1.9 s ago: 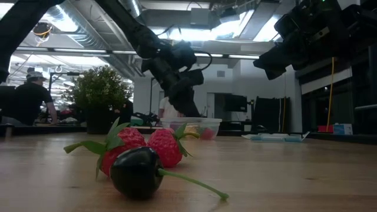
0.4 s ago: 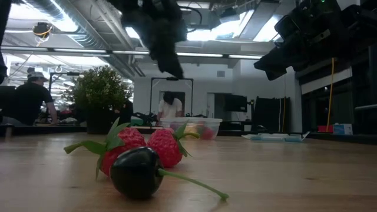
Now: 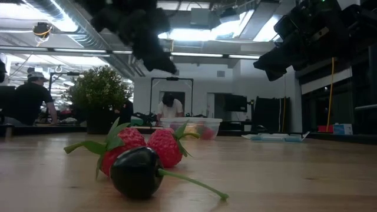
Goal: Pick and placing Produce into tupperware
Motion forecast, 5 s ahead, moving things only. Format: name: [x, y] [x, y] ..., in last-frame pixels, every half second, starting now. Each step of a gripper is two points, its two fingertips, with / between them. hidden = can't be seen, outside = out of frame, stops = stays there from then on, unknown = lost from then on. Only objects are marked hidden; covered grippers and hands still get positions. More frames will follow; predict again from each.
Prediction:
robot's left gripper: [174, 70]/[174, 68] [153, 57]/[151, 54] [131, 44]/[129, 42] [128, 40]/[128, 40] [131, 41]/[124, 34] [110, 27]/[96, 11] [67, 33]/[35, 10] outside outside outside outside
robot's right gripper: [260, 60]/[254, 65] [259, 49]/[252, 55] [243, 46]/[236, 53] [242, 49]/[235, 56] [244, 48]/[236, 55] [246, 47]/[238, 55] [259, 32]/[249, 42] [272, 23]/[259, 35] stops

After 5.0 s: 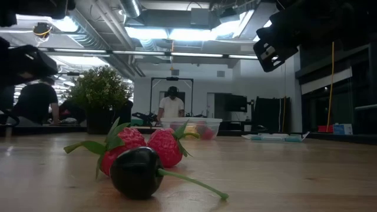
pink peach: hidden hidden [0, 154] [8, 120] [67, 39] [99, 16] [121, 12] [143, 14] [165, 17] [178, 20] [177, 23]
robot's left gripper: outside outside outside outside [68, 46]/[61, 43] [101, 9]/[97, 5] [128, 20]/[124, 15] [162, 25]/[160, 21] [179, 24]/[177, 20] [178, 28]/[176, 25] [180, 31]/[178, 28]
robot's right gripper: [272, 21]/[260, 33] [272, 21]/[259, 33] [272, 20]/[259, 33] [272, 20]/[259, 33] [272, 21]/[260, 33] [272, 20]/[260, 33] [268, 2]/[255, 15] [240, 12]/[230, 24] [196, 14]/[187, 30] [178, 15]/[173, 30] [178, 17]/[173, 29]

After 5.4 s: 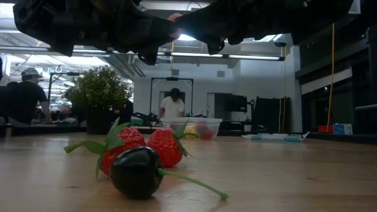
pink peach: [176, 26] [176, 26] [184, 23] [197, 27] [211, 38] [224, 59] [210, 81] [193, 101] [194, 109] [196, 117] [198, 122]
robot's left gripper: [179, 33]/[177, 31] [180, 35]/[175, 29] [182, 51]/[176, 42] [171, 60]/[167, 55] [154, 59]/[149, 52] [156, 58]/[152, 52] [160, 62]/[156, 57] [160, 63]/[157, 60] [160, 66]/[156, 64] stops
robot's right gripper: [176, 23]/[175, 26] [176, 23]/[175, 26] [180, 29]/[179, 32] [196, 23]/[195, 25] [211, 38]/[210, 40] [224, 57]/[223, 59] [212, 80]/[212, 81] [192, 100]/[193, 100] [192, 111]/[192, 111] [195, 116]/[196, 116] [197, 119]/[197, 119]

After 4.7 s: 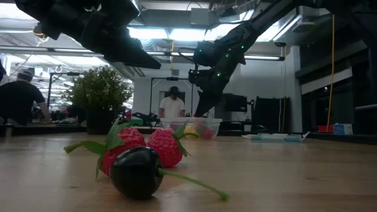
robot's left gripper: [160, 67]/[156, 65] [160, 67]/[156, 65] [160, 67]/[156, 65] [160, 67]/[156, 65] [160, 66]/[156, 64] [159, 66]/[157, 62] [158, 63]/[154, 58] [157, 64]/[154, 59] [154, 70]/[150, 65] [150, 77]/[145, 73] [145, 83]/[141, 80]
robot's right gripper: [196, 117]/[197, 117] [196, 121]/[197, 121] [196, 121]/[198, 122] [198, 108]/[201, 111] [193, 90]/[194, 95] [220, 60]/[219, 67] [247, 57]/[242, 64] [255, 68]/[250, 76] [253, 56]/[246, 66] [240, 44]/[229, 54] [210, 48]/[199, 58]

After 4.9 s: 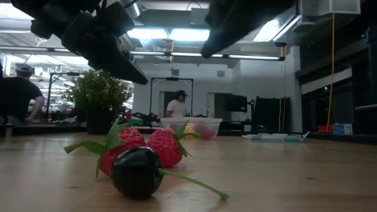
red strawberry: [166, 148] [166, 148] [166, 148] [166, 148] [166, 148] [166, 148] [166, 147] [170, 136] [174, 92] [188, 44] [211, 40]
robot's left gripper: [146, 82]/[141, 79] [144, 85]/[139, 81] [144, 85]/[139, 82] [144, 85]/[139, 82] [144, 85]/[139, 82] [144, 85]/[139, 82] [144, 85]/[139, 82] [144, 85]/[139, 82] [143, 86]/[139, 82] [142, 88]/[137, 85] [140, 89]/[135, 86]
robot's right gripper: [218, 47]/[206, 57] [201, 66]/[185, 73] [187, 50]/[172, 63] [179, 80]/[160, 88] [161, 110]/[143, 108] [167, 154]/[149, 142] [168, 153]/[155, 145] [171, 150]/[162, 145] [169, 90]/[165, 92] [188, 40]/[184, 47] [208, 28]/[204, 34]

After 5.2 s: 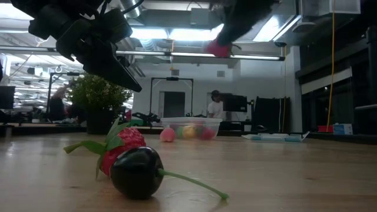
red strawberry: [220, 49] [244, 48] [266, 47] [279, 47] [270, 60] [260, 78] [242, 82] [225, 88] [208, 96] [192, 104] [185, 111]
robot's right gripper: [219, 45]/[215, 50] [247, 31]/[242, 37] [266, 41]/[260, 47] [282, 38]/[274, 45] [269, 54]/[266, 60] [258, 75]/[259, 78] [245, 82]/[246, 85] [214, 83]/[216, 86] [198, 88]/[200, 91] [184, 100]/[186, 103] [185, 109]/[187, 112]

